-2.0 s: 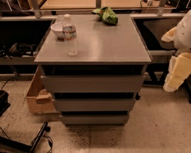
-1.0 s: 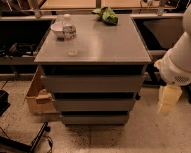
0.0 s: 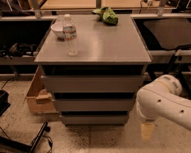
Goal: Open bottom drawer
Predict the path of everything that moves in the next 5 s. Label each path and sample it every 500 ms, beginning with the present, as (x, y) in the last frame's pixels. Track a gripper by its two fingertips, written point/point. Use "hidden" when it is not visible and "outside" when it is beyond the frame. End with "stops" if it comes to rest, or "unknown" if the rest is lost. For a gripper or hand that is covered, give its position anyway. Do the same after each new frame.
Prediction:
robot gripper with yellow fingers: (146, 139)/(140, 99) (139, 142)/(135, 104) (132, 145)/(129, 110) (124, 148)/(123, 115) (116, 150)/(116, 120) (115, 146)/(115, 119) (115, 144)/(114, 117) (115, 143)/(114, 118) (115, 142)/(114, 118) (114, 139)/(113, 117) (114, 136)/(113, 115)

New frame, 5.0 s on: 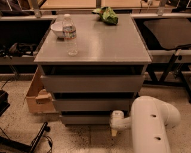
grey drawer: (94, 118) (94, 118) (94, 120) (94, 121) (94, 122) (94, 123) stops
robot gripper with yellow fingers: (114, 136)/(113, 115) (113, 133)/(112, 114) (114, 127)/(114, 116) (116, 124)/(115, 119) (117, 126)/(116, 121) (117, 128)/(117, 124) (118, 139)/(116, 119) (120, 144)/(118, 122) (122, 149)/(120, 125) (125, 152)/(123, 133) (125, 152)/(123, 134)

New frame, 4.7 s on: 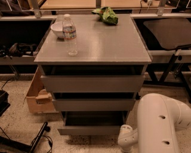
grey drawer: (94, 124) (94, 124) (94, 124) (94, 124) (94, 124) (94, 124) (94, 124) (94, 124) (94, 124) (94, 127) (94, 129)
robot gripper with yellow fingers: (126, 152)/(123, 134) (125, 152)/(123, 134) (125, 152)/(123, 131) (123, 152)/(121, 126) (118, 148)/(117, 120) (115, 144)/(115, 120) (116, 145)/(116, 122) (117, 146)/(116, 123) (117, 145)/(117, 124) (119, 142)/(119, 129) (122, 140)/(121, 134)

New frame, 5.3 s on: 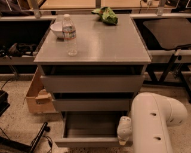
grey drawer: (94, 130) (94, 130) (94, 131) (94, 132) (94, 133) (94, 133) (94, 134) stops
robot gripper with yellow fingers: (122, 144)/(121, 137) (122, 144)/(121, 137) (124, 145)/(123, 138) (126, 146)/(125, 140) (127, 148)/(126, 141) (128, 150)/(127, 143) (129, 151)/(128, 145) (129, 152)/(128, 145) (130, 152)/(129, 146) stops

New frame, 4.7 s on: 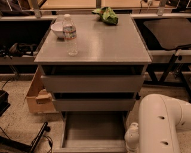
robot gripper with yellow fingers: (130, 152)/(128, 147) (130, 152)/(128, 147) (130, 152)/(128, 147) (130, 152)/(128, 146) (131, 152)/(128, 143) (129, 152)/(127, 142) (127, 152)/(125, 140) (121, 152)/(120, 140) (119, 152)/(118, 140) outside outside

